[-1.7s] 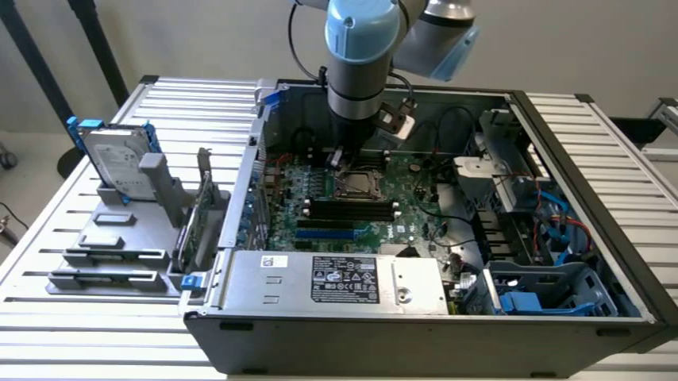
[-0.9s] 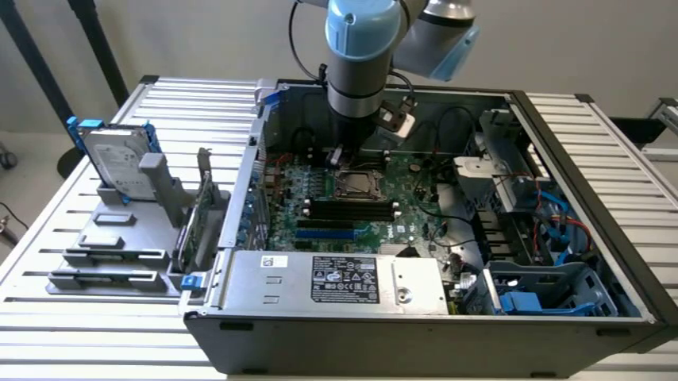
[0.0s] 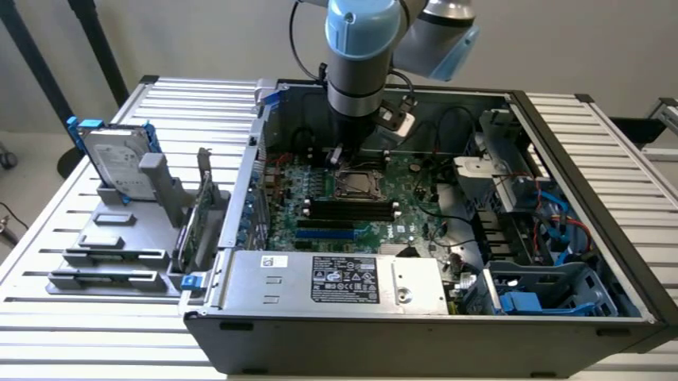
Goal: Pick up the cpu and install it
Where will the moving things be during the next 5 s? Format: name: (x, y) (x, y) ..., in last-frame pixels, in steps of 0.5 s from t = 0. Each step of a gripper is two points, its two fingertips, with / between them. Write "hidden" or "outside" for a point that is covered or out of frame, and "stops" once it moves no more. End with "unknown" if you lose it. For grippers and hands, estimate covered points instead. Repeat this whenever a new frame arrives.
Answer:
gripper: (348, 166)/(348, 166) (348, 167)/(348, 166) (349, 167)/(349, 167) (350, 168)/(350, 167) (351, 169)/(351, 168) (352, 169)/(352, 169) (354, 170)/(354, 170) (355, 171)/(356, 171) (357, 172)/(357, 171) (359, 172)/(359, 172) (362, 173)/(362, 172)

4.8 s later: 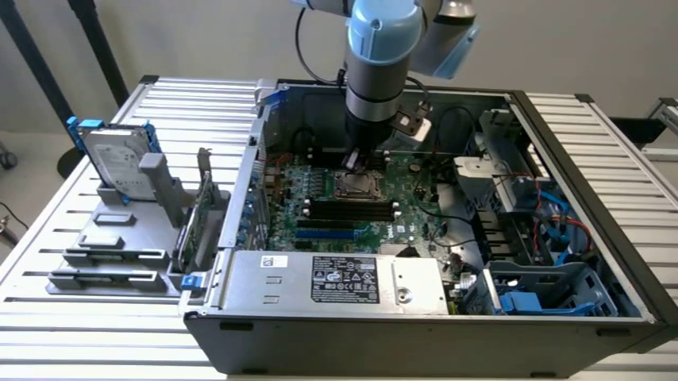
gripper: (361, 172)/(361, 172) (363, 173)/(363, 173) (363, 172)/(363, 172) (363, 170)/(363, 170) (363, 168)/(363, 168) (361, 168)/(362, 168) (358, 169)/(358, 169) (352, 170)/(352, 170) (349, 170)/(349, 170) stops

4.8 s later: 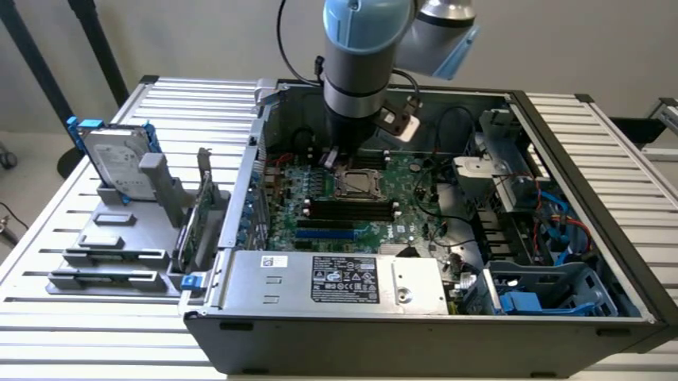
gripper: (344, 169)/(344, 169) (342, 169)/(343, 169) (341, 172)/(341, 171) (340, 174)/(341, 174) (340, 177)/(341, 176) (343, 178)/(343, 178) (340, 179)/(340, 179) (338, 180)/(338, 180) (337, 183)/(337, 183) (336, 187)/(336, 186) (335, 189)/(335, 189)

